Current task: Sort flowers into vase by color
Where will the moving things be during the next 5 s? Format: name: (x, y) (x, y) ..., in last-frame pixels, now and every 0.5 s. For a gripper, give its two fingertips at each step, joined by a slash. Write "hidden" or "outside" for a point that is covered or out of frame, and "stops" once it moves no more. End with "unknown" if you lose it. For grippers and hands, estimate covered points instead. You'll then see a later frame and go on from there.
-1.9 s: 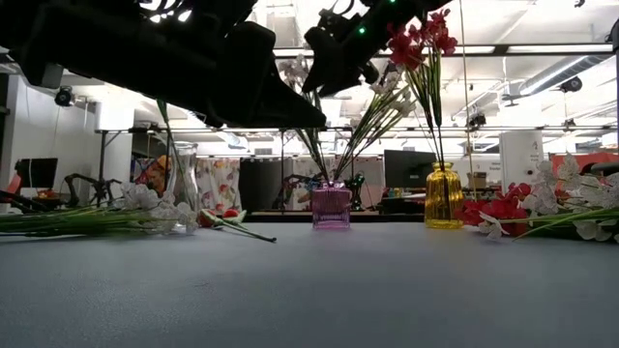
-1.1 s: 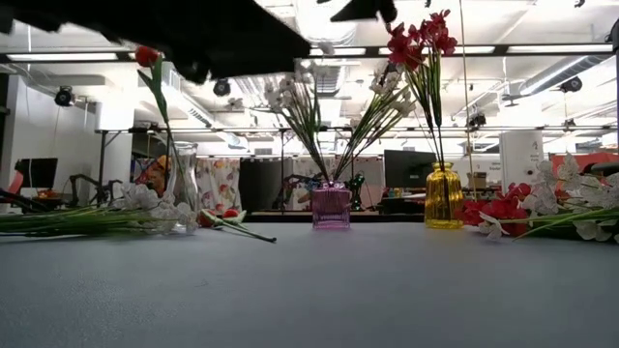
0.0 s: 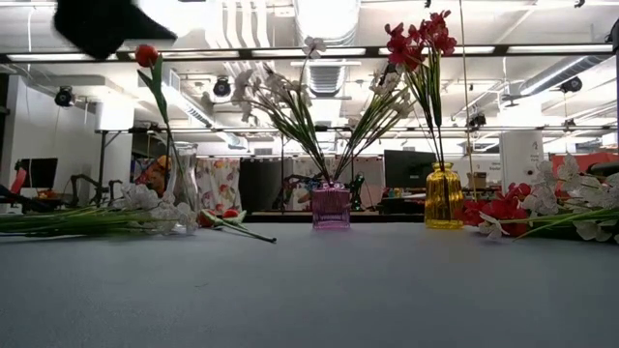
orange-red tulip: (230, 225) (230, 225) (230, 225) (230, 225) (230, 225) (230, 225) (230, 225) (236, 227) (245, 209) (250, 180) (263, 149)
robot's left gripper: (168, 39)/outside (142, 150)/(115, 142) (135, 167)/(105, 169) (71, 184)/(6, 172) (73, 183)/(9, 170) (83, 179)/(26, 167) (90, 176)/(37, 166) (90, 176)/(38, 166) (150, 134)/(137, 124) (181, 142)/(192, 114) (201, 66)/(197, 14)
robot's right gripper: outside outside/(386, 8) (326, 107)/(334, 113) (240, 165)/(262, 160) (213, 206)/(238, 199) (215, 214)/(239, 209) (222, 230)/(236, 226) (237, 237)/(237, 237) (259, 197)/(259, 197) (300, 151)/(300, 151) (312, 143)/(312, 143)

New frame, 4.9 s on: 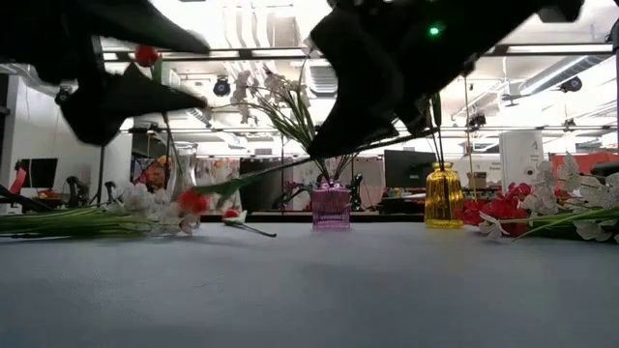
orange-red tulip: (266, 173) (250, 52) (263, 13) (279, 10) (272, 11) (231, 20) (193, 28) (167, 33) (159, 37) (163, 50) (173, 59)
robot's left gripper: (202, 96)/(204, 50) (207, 20)/outside (249, 23)/outside (278, 1)/outside outside outside outside outside (170, 5)/(170, 5) (183, 44)/(183, 44) (191, 49)/(191, 49)
robot's right gripper: (311, 153)/(311, 153) (327, 61)/(327, 61) (318, 23)/(318, 23) (318, 22)/(318, 22) (318, 12)/(320, 27) outside/(337, 14) outside/(337, 14) outside/(336, 16) outside/(334, 21) outside/(334, 27) (328, 9)/(333, 35)

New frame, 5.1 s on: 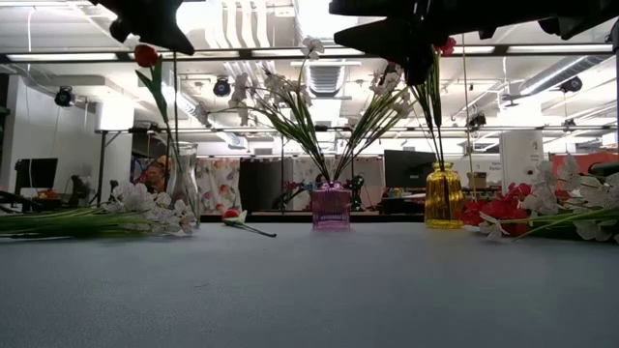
orange-red tulip: (175, 60) (180, 68) (177, 80) (169, 94) (161, 108) stops
robot's left gripper: (194, 52)/(194, 52) (199, 60)/(200, 60) (197, 60)/(204, 58) (193, 34)/(204, 29) outside outside outside outside outside outside outside
robot's right gripper: (328, 10)/(333, 36) (328, 11)/(333, 37) (328, 11)/(333, 37) (328, 12)/(333, 38) (331, 8)/(335, 36) (381, 92)/(390, 106) (536, 117)/(539, 123) outside outside (555, 168)/(570, 155) (523, 198)/(541, 186)

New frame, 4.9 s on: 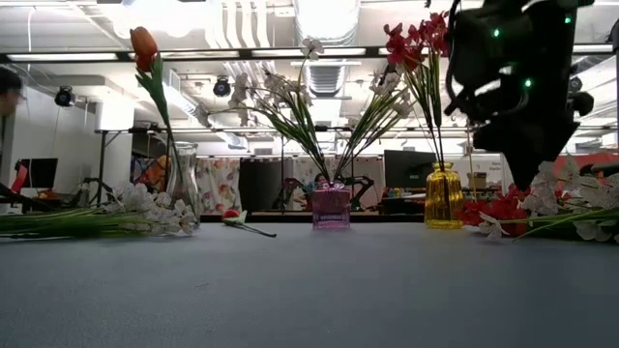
red flower bunch: (546, 210) (545, 213) (538, 210) (513, 197) (505, 141) (509, 99) (490, 46) (513, 30) (512, 68) (499, 129) (486, 191)
red flower bunch: (537, 217) (537, 218) (531, 218) (503, 213) (497, 158) (497, 118) (491, 57) (521, 37) (523, 77) (514, 143) (505, 210)
white flower bunch: (576, 207) (576, 210) (574, 207) (565, 193) (571, 147) (574, 121) (550, 128) (515, 198) (506, 218) stops
robot's right gripper: (525, 189)/(542, 177) (529, 226)/(545, 216) (529, 227)/(535, 224) (492, 187)/(493, 187) (481, 126)/(481, 126) (483, 78)/(483, 78) outside outside outside outside outside/(517, 17)

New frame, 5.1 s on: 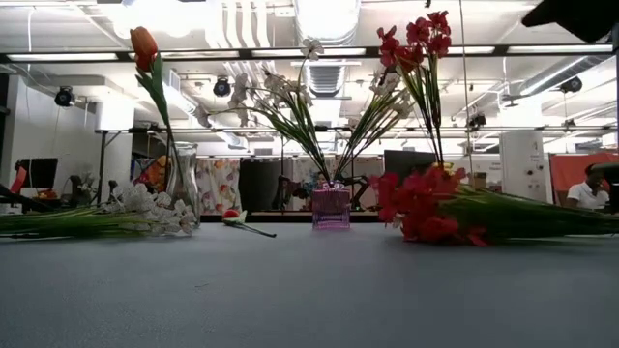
red flower bunch: (484, 203) (484, 203) (484, 203) (485, 203) (483, 177) (479, 112) (473, 32) (490, 19) (485, 18) (463, 15) (460, 15)
robot's right gripper: outside/(525, 20) outside/(617, 146) (611, 225)/(601, 223) (598, 257)/(597, 252) (595, 213)/(596, 213) (573, 136)/(573, 138) (510, 50)/(509, 53) (450, 10)/(450, 12) outside outside outside

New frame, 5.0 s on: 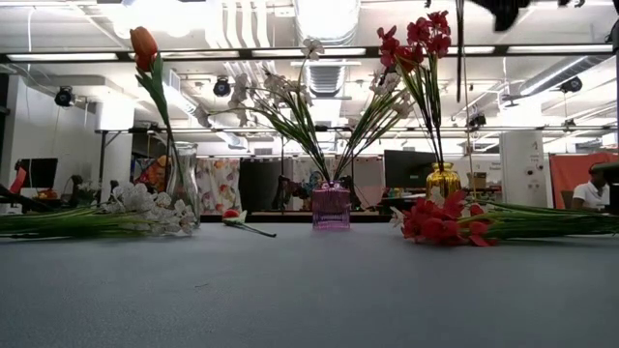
red flower bunch: (460, 15) (472, 29) (465, 41) (458, 50) (451, 59) (445, 68) (440, 77) (436, 86) (433, 93) stops
robot's left gripper: outside outside outside outside outside outside outside outside outside outside (146, 63)/(133, 55)
robot's right gripper: outside (460, 43)/(461, 44) (452, 65)/(452, 66) (445, 69)/(446, 69) (437, 82)/(437, 83) (435, 86)/(436, 87) (432, 87)/(439, 89) (430, 100)/(443, 102) (427, 100)/(443, 103) (438, 101)/(454, 105) (451, 99)/(468, 104)

